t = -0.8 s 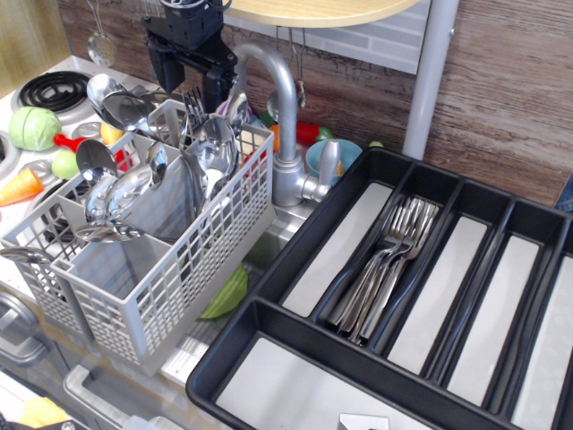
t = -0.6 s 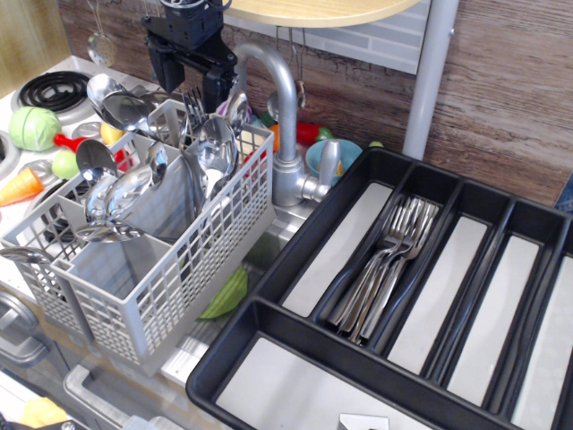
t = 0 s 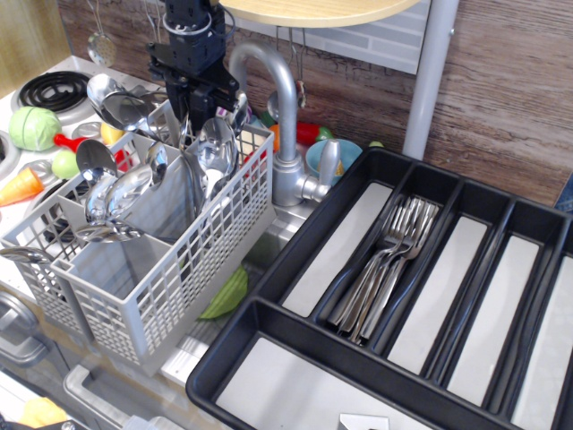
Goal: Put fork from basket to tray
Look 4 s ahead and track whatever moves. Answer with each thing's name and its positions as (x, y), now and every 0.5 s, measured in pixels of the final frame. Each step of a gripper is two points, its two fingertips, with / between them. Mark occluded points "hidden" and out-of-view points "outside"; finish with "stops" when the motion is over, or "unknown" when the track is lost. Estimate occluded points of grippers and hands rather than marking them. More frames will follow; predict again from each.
silver fork: (188, 152) (185, 143) (176, 64) (246, 53) (310, 131) (353, 193) (363, 229) (353, 253) (351, 265)
black robot gripper: (182, 119)/(199, 129) (191, 104)/(200, 109) (203, 17)/(213, 21) outside (372, 111)/(383, 112) (379, 130)/(389, 130) (381, 167)/(393, 167) (374, 199)/(386, 199) (368, 220)/(389, 210)

